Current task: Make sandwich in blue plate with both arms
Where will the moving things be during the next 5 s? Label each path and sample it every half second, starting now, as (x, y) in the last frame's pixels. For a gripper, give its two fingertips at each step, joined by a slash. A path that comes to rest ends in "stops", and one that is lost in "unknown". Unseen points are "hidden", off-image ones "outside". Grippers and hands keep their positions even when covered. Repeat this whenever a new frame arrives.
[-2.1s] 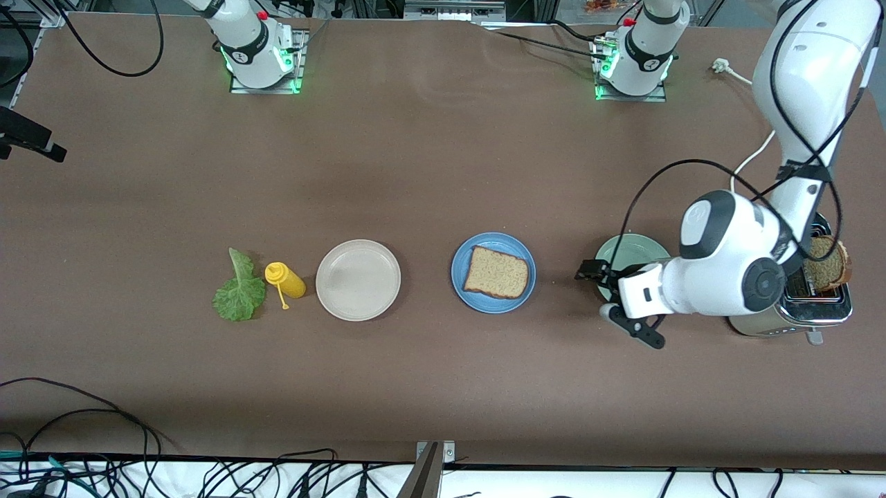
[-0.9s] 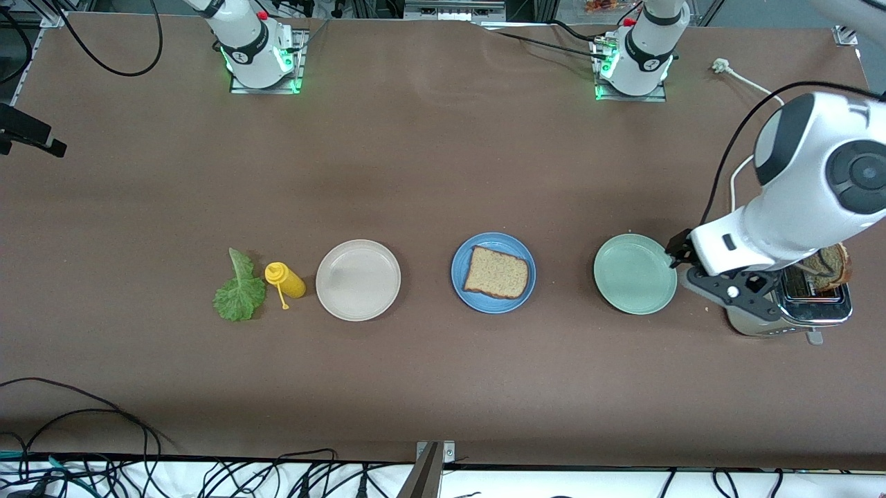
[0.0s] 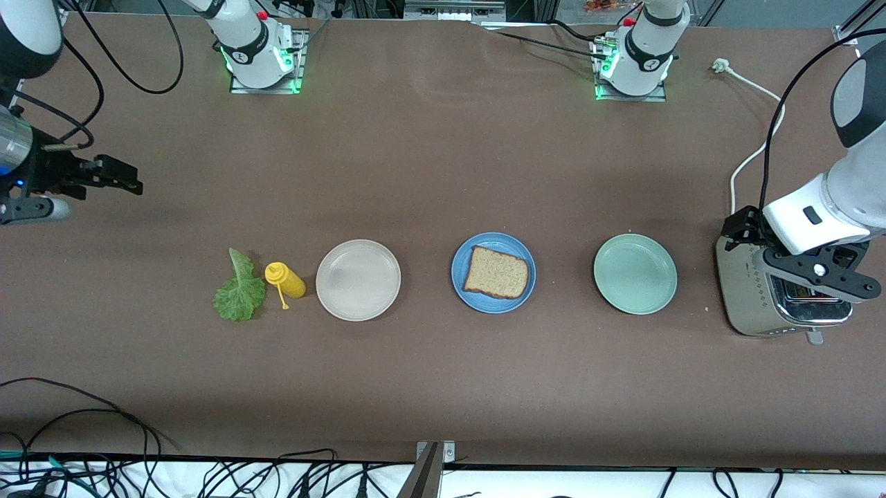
green lettuce leaf: (239, 290) (239, 290) (239, 290) (239, 290) (239, 291) (238, 293) (236, 291) (235, 276) (262, 253) (290, 231) (325, 221)
robot's left gripper: (731, 244)/(789, 265) (737, 242)/(794, 262) (739, 242)/(797, 261) (742, 242)/(799, 261) (743, 242)/(800, 260) (741, 240)/(798, 259) (732, 236)/(788, 255) (720, 208)/(776, 226) (730, 184)/(787, 200) (729, 171)/(786, 186) (731, 171)/(788, 187)
robot's right gripper: (85, 194)/(137, 190) (111, 222)/(161, 217) (140, 263)/(186, 258) (197, 281)/(236, 276) (215, 281)/(248, 276) (228, 281)/(240, 279) (233, 277)/(234, 277) (225, 256)/(226, 256) (212, 218)/(213, 217) (250, 195)/(251, 194) (332, 193)/(333, 193)

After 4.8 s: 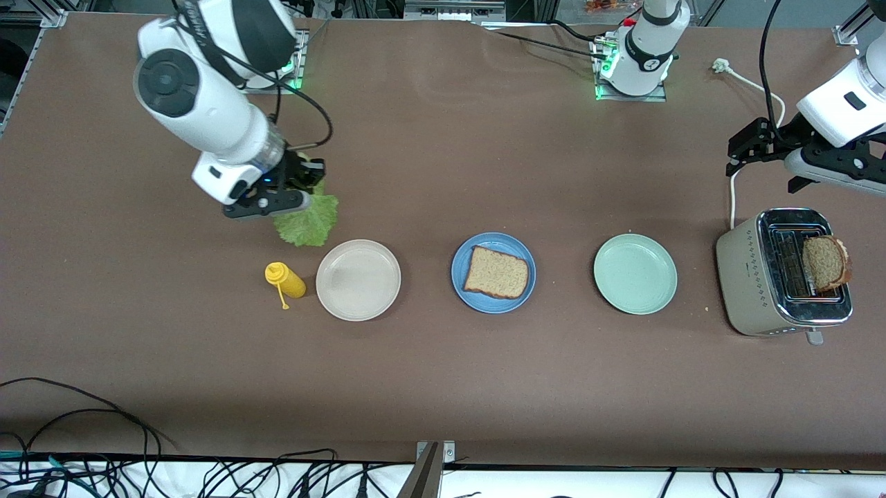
green lettuce leaf: (307, 216) (358, 230) (403, 249) (443, 257) (470, 256) (489, 258) stops
robot's right gripper: (307, 191)/(308, 191) (369, 203)/(371, 203) (405, 226)/(407, 226) (455, 237)/(457, 237) (484, 244)/(485, 245) (507, 248)/(508, 248) (500, 255)/(500, 256) (490, 250)/(507, 265) (474, 248)/(502, 268) (413, 248)/(448, 264) (339, 241)/(381, 235)

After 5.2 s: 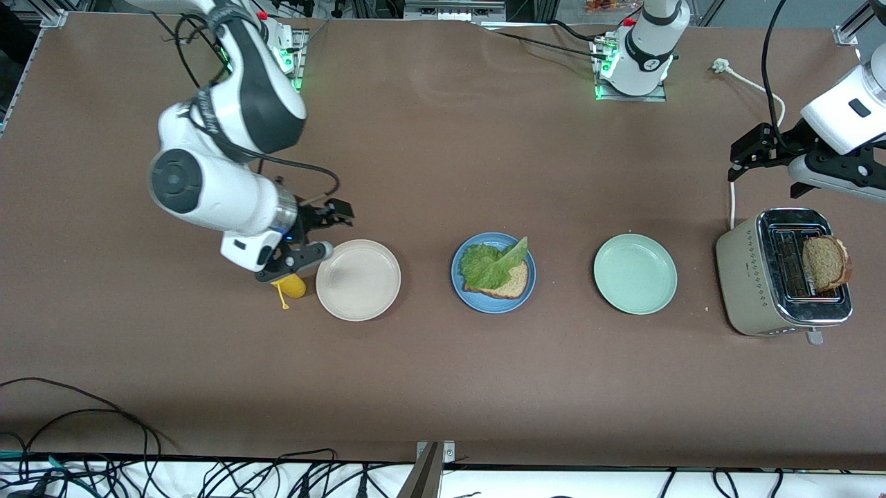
robot's right gripper: (307, 240)/(347, 224) (256, 241)/(290, 207) (219, 248)/(245, 208) (221, 251)/(241, 209) (234, 268)/(242, 227) (231, 275)/(232, 236) (253, 278)/(251, 240) (269, 278)/(265, 242) (266, 293)/(264, 256) (279, 303)/(278, 266) (298, 305)/(298, 271)

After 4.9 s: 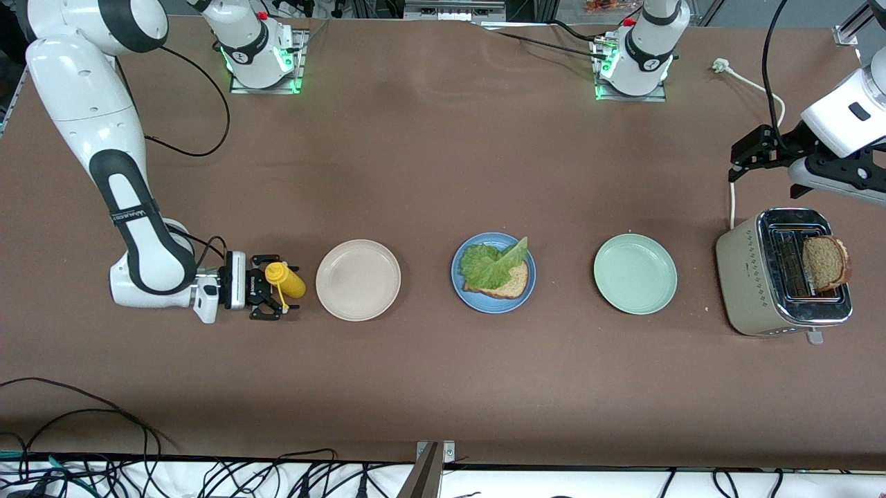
yellow mustard bottle: (285, 279) (285, 288) (289, 292) (300, 289) (331, 275) (371, 250) (393, 239) (415, 230) (424, 233) (419, 243) (420, 247)
robot's right gripper: (296, 305)/(295, 270) (302, 302)/(302, 284) (299, 306)/(299, 289) (297, 296)/(299, 284) (314, 276)/(317, 264) (340, 249)/(344, 237) (367, 236)/(371, 225) (389, 235)/(392, 225) (393, 239)/(395, 229) (389, 246)/(390, 237) (388, 251)/(390, 242)

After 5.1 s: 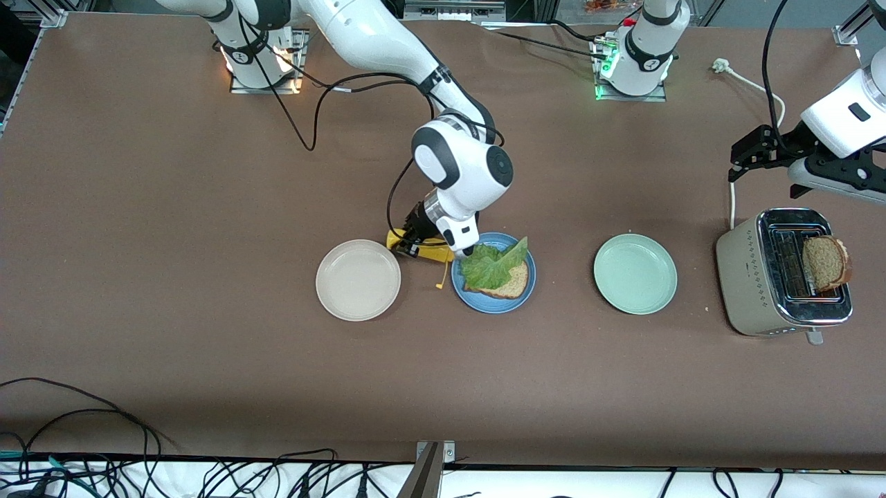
yellow mustard bottle: (421, 248) (423, 259) (365, 257) (306, 255) (261, 254) (271, 262) (279, 269) stops
robot's right gripper: (393, 251)/(395, 241) (396, 250)/(401, 239) (352, 240)/(356, 228) (294, 245)/(294, 232) (274, 257)/(271, 245) (289, 265)/(285, 254) (293, 277)/(289, 267) (296, 279)/(292, 269) (291, 295)/(279, 262) (252, 299)/(240, 265) (214, 300)/(205, 261)

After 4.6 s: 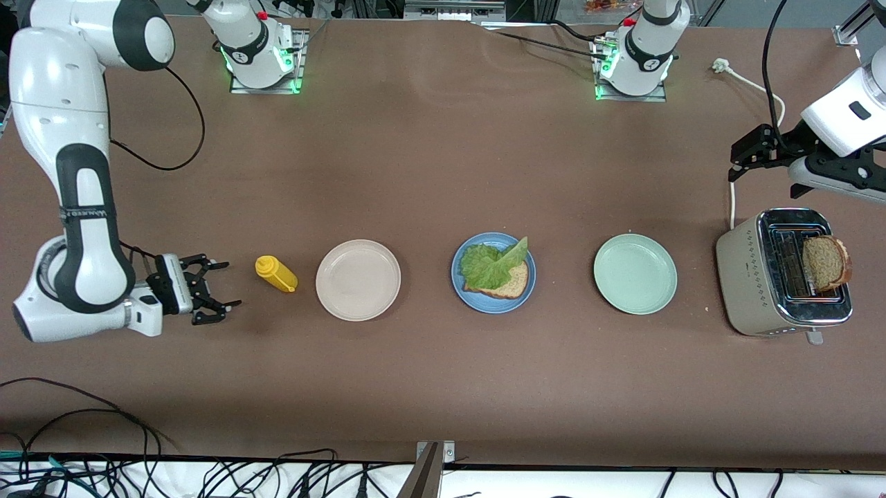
robot's left gripper: (733, 177)/(789, 192) (733, 177)/(789, 192) (733, 177)/(790, 192) (733, 177)/(790, 192) (733, 177)/(790, 192) (733, 177)/(790, 192) (733, 177)/(790, 192) (733, 177)/(790, 192) (765, 187)/(821, 197) (797, 223)/(852, 228) (825, 244)/(875, 250)
robot's right gripper: (240, 300)/(228, 265) (207, 298)/(201, 257) (185, 272)/(191, 227) (163, 240)/(187, 198) (148, 204)/(188, 171) (117, 165)/(169, 143) (109, 160)/(166, 141) (95, 160)/(154, 142) (73, 160)/(134, 149) (67, 159)/(128, 151) (63, 159)/(124, 151)

